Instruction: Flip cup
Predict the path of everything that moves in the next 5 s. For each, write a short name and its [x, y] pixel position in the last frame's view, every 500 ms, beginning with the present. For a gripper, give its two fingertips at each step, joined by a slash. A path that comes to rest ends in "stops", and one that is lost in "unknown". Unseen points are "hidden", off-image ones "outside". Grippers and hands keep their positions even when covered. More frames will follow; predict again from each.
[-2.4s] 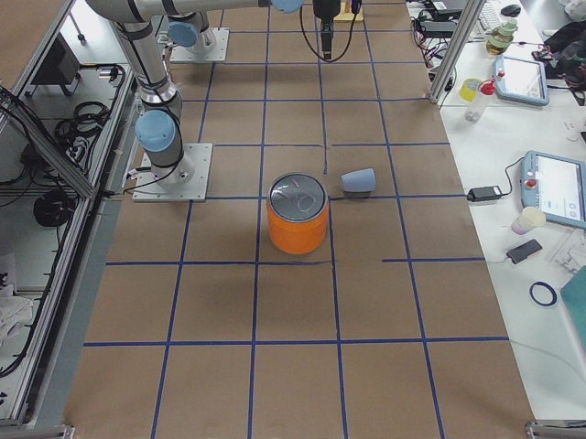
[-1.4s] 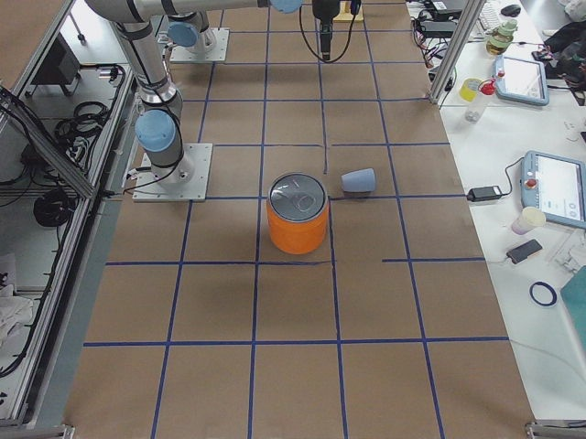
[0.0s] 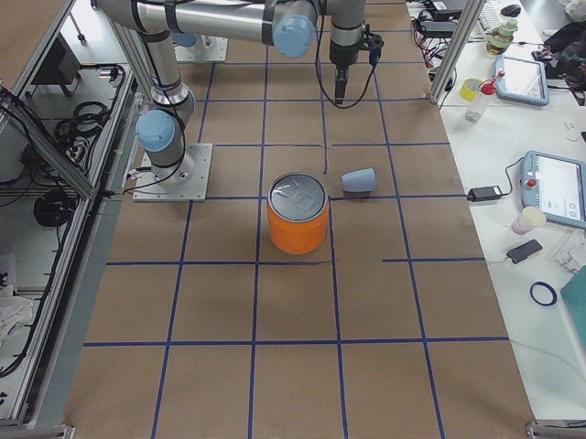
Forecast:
light blue cup: [359, 181] [359, 181] [359, 181] [359, 181] [360, 180] [357, 162] [350, 130] [343, 98] [337, 80] [333, 78] [330, 83]
robot's right gripper: [341, 82]/[339, 102] [352, 135]/[354, 157] [355, 162]/[359, 184] [356, 173]/[360, 195] [357, 175]/[361, 195] [361, 160]/[367, 178] [353, 113]/[365, 125] [340, 88]/[354, 96] [327, 80]/[344, 82] [324, 83]/[341, 80] [322, 88]/[339, 86]

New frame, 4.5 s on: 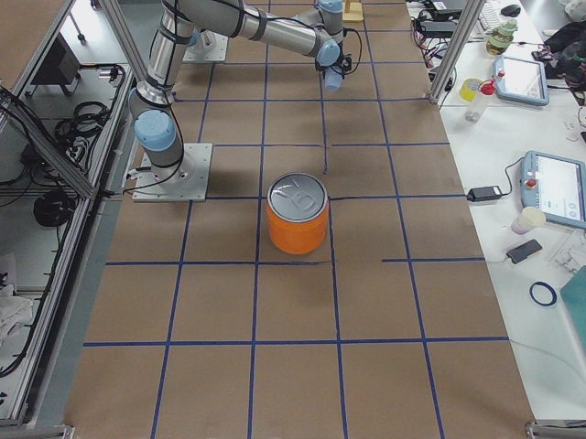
robot's left gripper: outside outside outside outside [310, 6]/[311, 11] [319, 36]/[321, 33] [327, 55]/[330, 51] [332, 66]/[335, 61] [329, 75]/[333, 68] [327, 80]/[331, 73] [332, 78]/[334, 76]
robot's right gripper: [324, 83]/[342, 80] [323, 88]/[340, 85] [316, 84]/[337, 83] [310, 66]/[333, 67] [287, 48]/[313, 54] [291, 48]/[312, 61] [308, 38]/[313, 55] [316, 37]/[314, 54] stops

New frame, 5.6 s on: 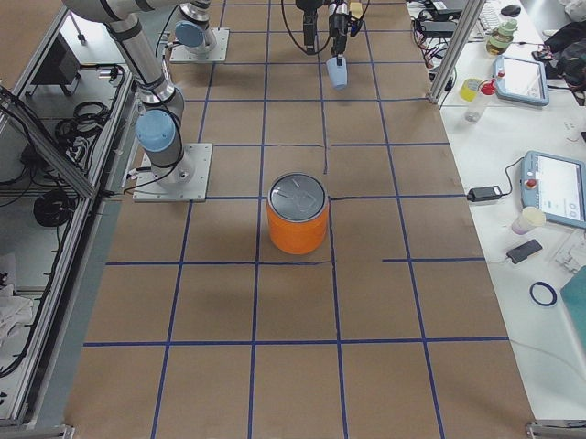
light blue cup: [337, 72] [341, 55] [344, 37] [347, 33] [349, 34] stops
robot's left gripper: [341, 65]/[342, 64] [344, 54]/[344, 54] [344, 38]/[344, 39] [350, 32]/[350, 33] [349, 34]/[349, 35] [349, 33]/[348, 34] [344, 13]/[341, 23] outside/[327, 1] outside stops

